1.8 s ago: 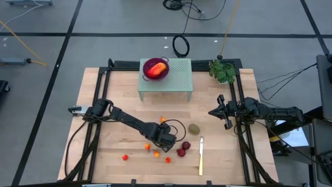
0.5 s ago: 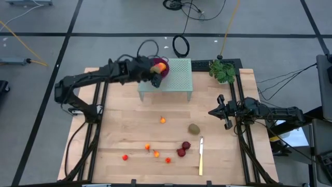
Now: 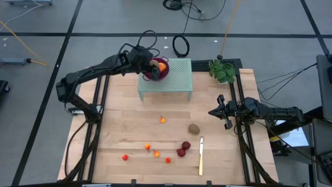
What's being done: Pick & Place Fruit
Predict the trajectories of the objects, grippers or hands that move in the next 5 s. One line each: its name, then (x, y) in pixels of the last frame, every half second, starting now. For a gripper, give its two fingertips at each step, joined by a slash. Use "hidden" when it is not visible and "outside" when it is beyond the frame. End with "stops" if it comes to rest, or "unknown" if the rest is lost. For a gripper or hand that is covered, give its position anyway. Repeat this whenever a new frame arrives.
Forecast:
robot's left gripper: (154, 64)/(159, 68) (154, 60)/(158, 65) (152, 60)/(157, 65) (151, 60)/(156, 65) (152, 61)/(157, 67) (153, 59)/(158, 66) (153, 58)/(159, 67) (154, 52)/(160, 62) (156, 73)/(162, 83) (164, 91)/(166, 95) (166, 97)/(166, 97)

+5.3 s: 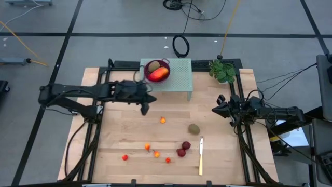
robot's left gripper: (157, 98)/(157, 98) (139, 102)/(139, 102) (131, 101)/(131, 101) (128, 100)/(128, 100) stops
robot's right gripper: (212, 111)/(212, 111) (206, 107)/(206, 107) (194, 114)/(194, 114) (190, 124)/(190, 124) (193, 130)/(193, 130) (195, 127)/(195, 127) (193, 127)/(195, 124) (191, 126)/(196, 119) (187, 127)/(192, 119) (190, 130)/(194, 122) (192, 134)/(194, 126)

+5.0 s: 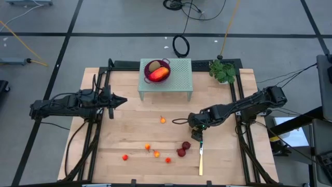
brown kiwi: (194, 129) (194, 129) (194, 129) hidden hidden hidden (167, 100) (163, 75) (161, 64) (157, 65) (153, 67)
robot's right gripper: (192, 134)/(194, 126) (192, 133)/(194, 125) (191, 133)/(194, 125) (193, 133)/(195, 125) (192, 131)/(194, 125) (176, 124)/(178, 117) (162, 102)/(165, 95) (163, 74)/(166, 67) (156, 66)/(159, 59) (149, 68)/(151, 60) (151, 67)/(153, 60)

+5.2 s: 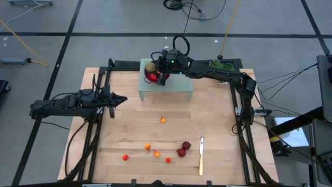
robot's right gripper: (151, 69)/(153, 62) (150, 69)/(152, 61) (150, 70)/(153, 61) (151, 67)/(155, 57) (161, 73)/(164, 67) (165, 92)/(165, 92) (175, 128)/(175, 128) (187, 144)/(187, 144) (189, 147)/(187, 144) (188, 153)/(183, 143) (187, 150)/(181, 140)

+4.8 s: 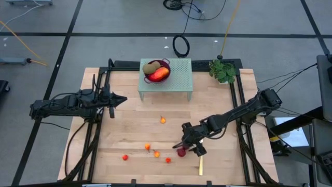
dark red round fruit: (186, 145) (186, 145) hidden hidden (177, 117) (171, 105) (166, 91) (165, 82) (162, 67) (160, 61) (161, 64)
robot's right gripper: (187, 151)/(182, 140) (186, 150)/(181, 140) (185, 149)/(181, 140) (184, 145)/(181, 139) (181, 133)/(179, 126) (169, 100)/(171, 93) (165, 97)/(166, 90) (167, 80)/(168, 74) (167, 61)/(170, 55) (159, 63)/(162, 56) (161, 65)/(163, 59)

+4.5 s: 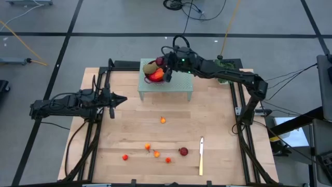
robot's right gripper: (159, 63)/(162, 56) (161, 65)/(163, 59) (161, 67)/(163, 61) (160, 68)/(163, 60) (160, 65)/(163, 56) (160, 81)/(162, 72) (164, 114)/(163, 108) (173, 137)/(172, 133) (182, 154)/(181, 147) stops

